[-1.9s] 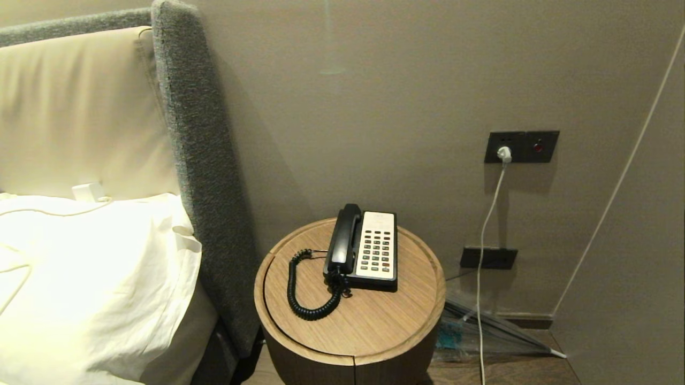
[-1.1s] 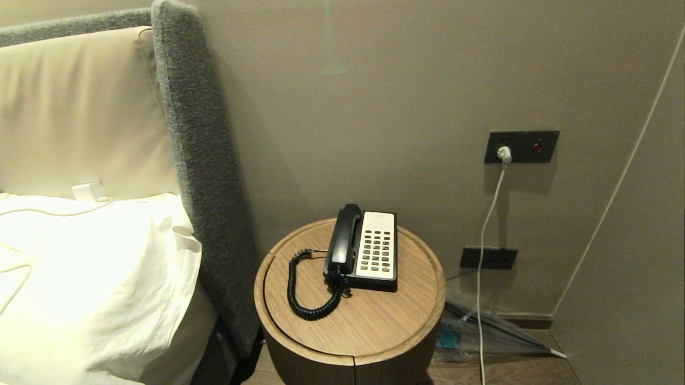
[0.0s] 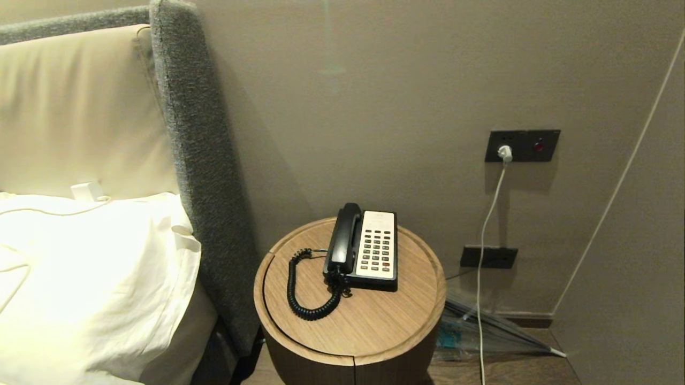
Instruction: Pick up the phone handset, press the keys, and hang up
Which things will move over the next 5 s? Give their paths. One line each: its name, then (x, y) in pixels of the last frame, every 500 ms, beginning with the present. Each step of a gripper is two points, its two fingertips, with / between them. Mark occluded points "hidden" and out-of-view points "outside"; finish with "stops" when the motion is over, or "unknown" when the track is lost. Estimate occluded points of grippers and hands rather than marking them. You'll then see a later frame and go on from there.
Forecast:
black phone handset: (344, 238) (344, 229) (344, 221) (344, 215) (345, 210) stops
phone base with white keypad: (363, 250) (365, 242) (366, 234) (368, 228) (370, 224) stops
robot's left gripper: outside outside outside outside outside outside outside outside (201, 174)/(203, 175) (282, 186)/(285, 187) (297, 188)/(340, 200)

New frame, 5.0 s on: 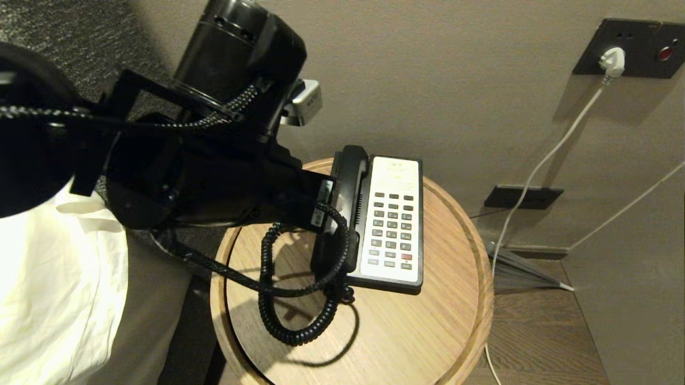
black phone handset: (345, 209) (345, 209) (345, 209) (345, 209) (345, 209) (340, 209) (334, 206) (295, 184) (201, 175) (94, 170) (5, 161)
robot's left gripper: (297, 188)/(340, 200) (298, 194)/(356, 209) (297, 196)/(361, 215) (303, 196)/(368, 214) (313, 200)/(361, 214) (324, 204)/(348, 210) (317, 196)/(343, 202) (285, 171)/(314, 176) (158, 154)/(189, 146) outside outside

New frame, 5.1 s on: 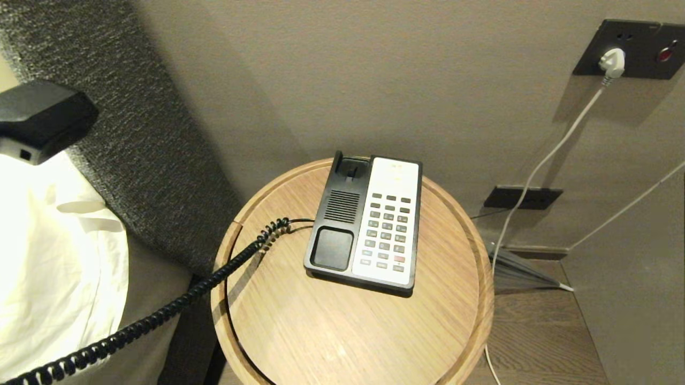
black phone handset: (0, 158) (0, 133) (0, 120) (0, 114) (0, 110) (0, 126) stops
robot's right gripper: outside outside outside outside outside outside (656, 201)/(655, 202) (684, 162)/(684, 163) outside outside outside

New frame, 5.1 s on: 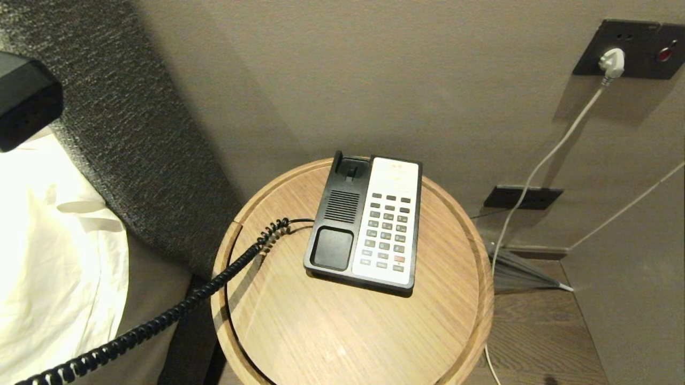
black phone handset: (0, 123) (0, 143) (1, 168) (2, 172) (2, 171) (3, 169) (8, 167) (10, 169) (9, 167) (9, 173) (9, 179)
robot's right gripper: outside outside outside outside outside (636, 185)/(638, 185) (593, 207)/(595, 208) (560, 221)/(561, 221) (513, 227)/(514, 227) (506, 226)/(507, 225) (527, 204)/(528, 205)

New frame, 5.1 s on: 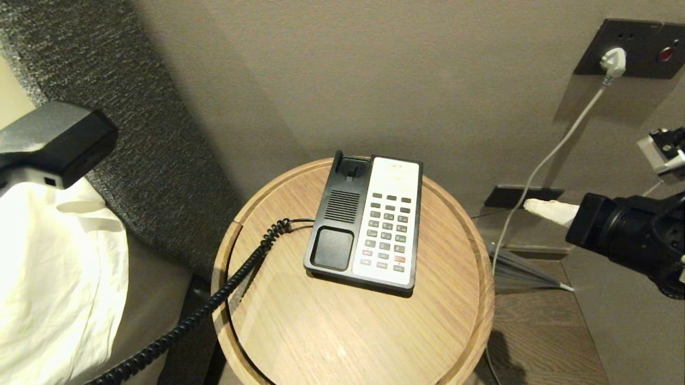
black phone handset: (9, 180) (7, 176) (6, 176) (5, 174) (3, 171) (0, 167) (0, 164) (0, 165) (2, 172) (7, 181) (9, 186)
robot's right gripper: (527, 205)/(528, 205) (530, 215)/(531, 216) (540, 213)/(541, 213) (560, 181)/(561, 181) (598, 88)/(599, 89) (591, 67)/(592, 68) outside outside (656, 24)/(658, 25) (490, 134)/(491, 134) (430, 192)/(432, 192)

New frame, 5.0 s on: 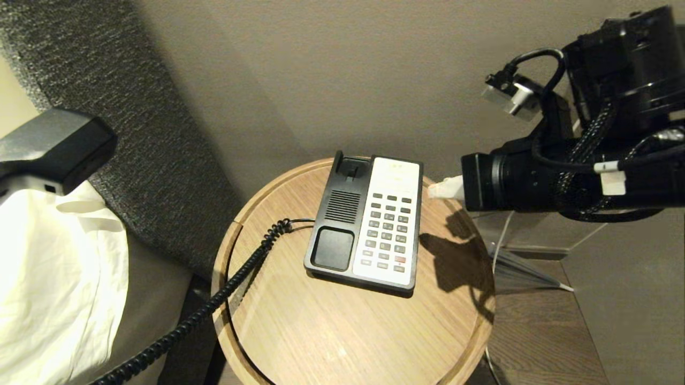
black phone handset: (9, 186) (7, 192) (2, 191) (1, 191) (0, 192) stops
robot's right gripper: (430, 192)/(432, 192) (411, 211)/(413, 211) (409, 217)/(410, 217) (408, 219)/(409, 219) (404, 223)/(406, 222) (403, 223)/(404, 223) (402, 216)/(403, 215) (401, 218)/(402, 218) (404, 217)/(405, 217) (404, 220)/(405, 219) (403, 224)/(404, 224)

